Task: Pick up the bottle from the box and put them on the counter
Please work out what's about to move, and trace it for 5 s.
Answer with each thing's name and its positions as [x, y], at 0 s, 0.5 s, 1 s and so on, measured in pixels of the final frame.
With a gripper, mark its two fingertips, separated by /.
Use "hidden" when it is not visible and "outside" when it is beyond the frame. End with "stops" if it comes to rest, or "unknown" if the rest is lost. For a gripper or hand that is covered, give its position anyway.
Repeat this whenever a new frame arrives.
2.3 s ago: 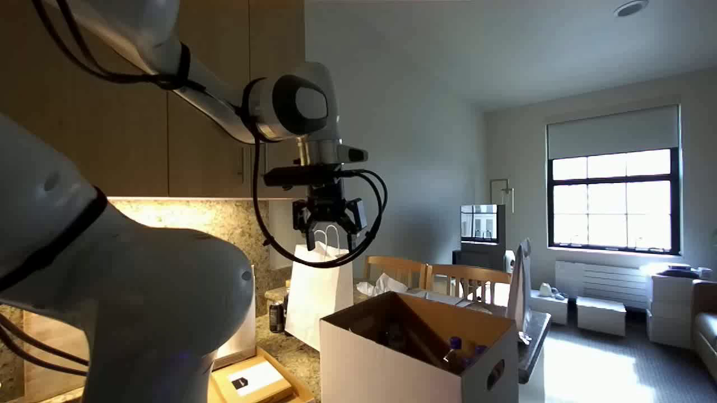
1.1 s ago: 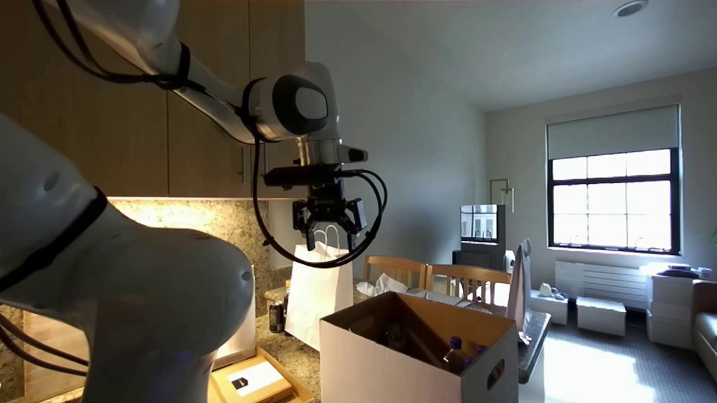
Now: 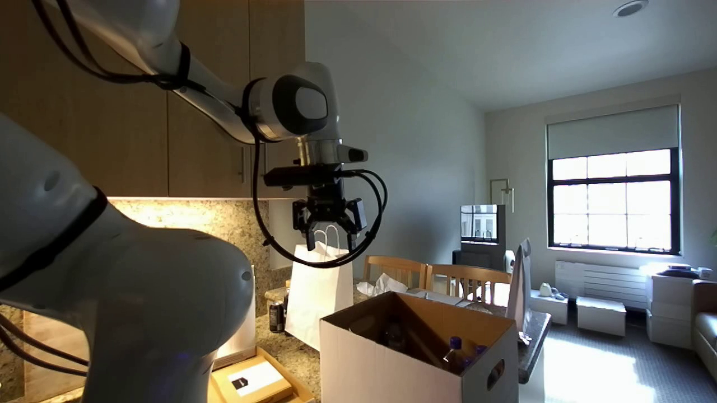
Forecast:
gripper: [351, 252]/[314, 250] [351, 252]/[314, 250] [362, 243]/[326, 242] [432, 223]/[399, 220] [442, 226]/[409, 223] [454, 280]/[423, 271] [460, 318]/[430, 308] [458, 322]/[428, 312] [469, 343]/[440, 334] [468, 346]/[440, 339] [463, 350]/[449, 346]

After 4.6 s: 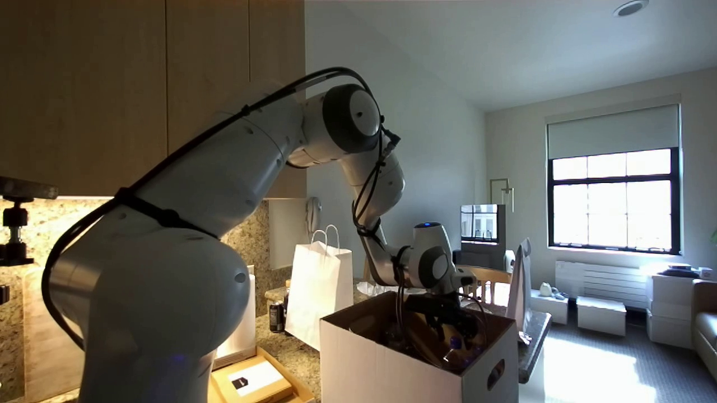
clear water bottle with blue cap: [454, 374] [454, 373] [455, 365] [424, 316] [394, 267] [359, 232] [316, 259] [286, 294] [262, 320] [237, 346] [245, 334]
gripper: [468, 348]/[443, 341] [463, 349]/[451, 346] [463, 343]/[453, 340] [458, 277]/[449, 276] [423, 208]/[415, 209] [362, 206]/[353, 207] [314, 233]/[305, 236] [297, 263]/[286, 265] [284, 278]/[274, 279] [245, 322]/[234, 322] [250, 305]/[241, 304]

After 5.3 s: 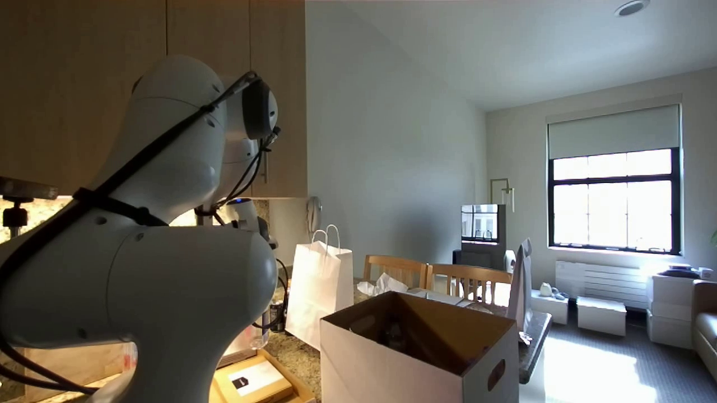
clear water bottle with blue cap: [253, 322] [258, 331] [263, 339] [267, 345] stops
gripper: [263, 301]/[254, 300] [272, 315]/[263, 315] [278, 317]/[267, 317] [288, 313]/[268, 312] [295, 312]/[275, 309] [313, 296]/[292, 293] [356, 267]/[331, 266] [433, 252]/[406, 251] [450, 276]/[424, 277] [444, 293]/[425, 289] [432, 307]/[425, 298]

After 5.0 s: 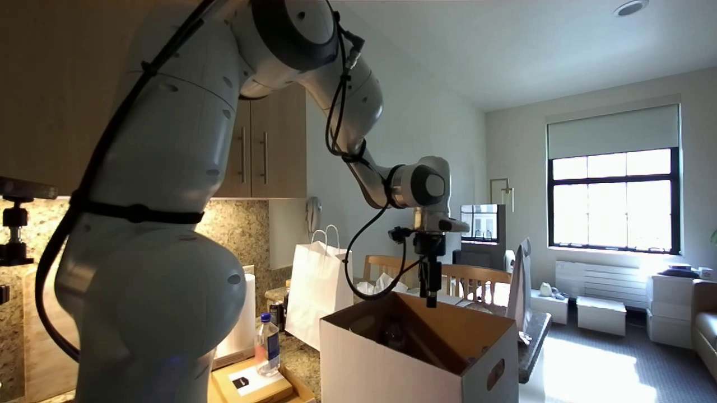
gripper: [432, 307]/[425, 298] [396, 311]/[401, 298] [374, 305]/[377, 292] [420, 291]/[428, 276] [449, 296]/[463, 279] [460, 305]/[476, 286] [463, 324]/[480, 307] [469, 350]/[487, 336] [468, 360]/[483, 348] [463, 361]/[477, 351] [463, 361]/[478, 352]

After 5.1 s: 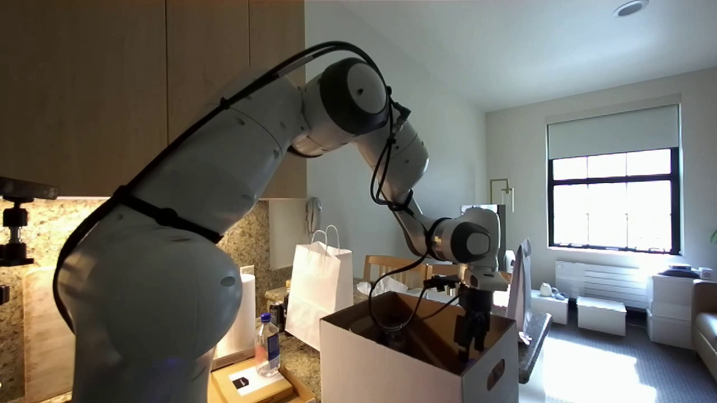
clear water bottle with blue cap: [469, 393] [469, 393] [469, 393] [469, 393] [469, 393] [469, 393] [468, 393] [465, 394] [461, 391] [462, 383] [454, 362]
gripper: [464, 362]/[478, 352] [467, 362]/[481, 353] [469, 358]/[485, 348] [463, 361]/[479, 351] [460, 365]/[476, 355] [460, 367]/[476, 357] [461, 375]/[475, 366] [458, 374]/[465, 369] [455, 367]/[461, 363] [459, 356]/[465, 352] [447, 336]/[451, 333]

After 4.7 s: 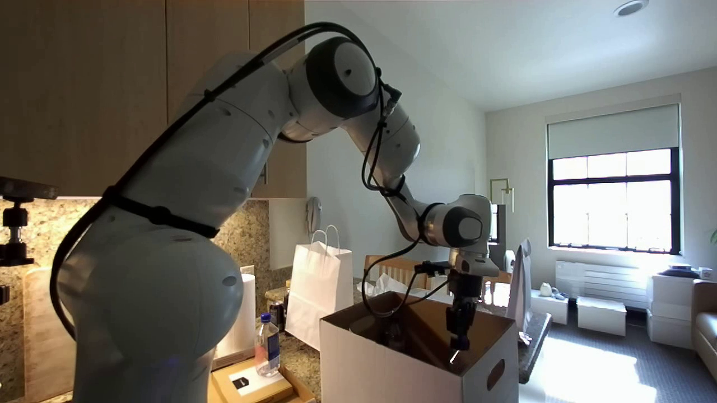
clear water bottle with blue cap: [460, 377] [453, 348] [460, 317] [467, 290] [474, 263] [431, 258] [391, 269] [338, 275] [299, 255] [282, 276] [271, 313]
gripper: [455, 349]/[461, 345] [444, 324]/[447, 322] [451, 290]/[452, 289] [471, 255]/[470, 254] [467, 235]/[466, 234] [421, 232]/[418, 233] [378, 244]/[375, 246] [329, 252]/[323, 255] [294, 228]/[286, 231] [284, 240]/[274, 240] [277, 288]/[269, 285]

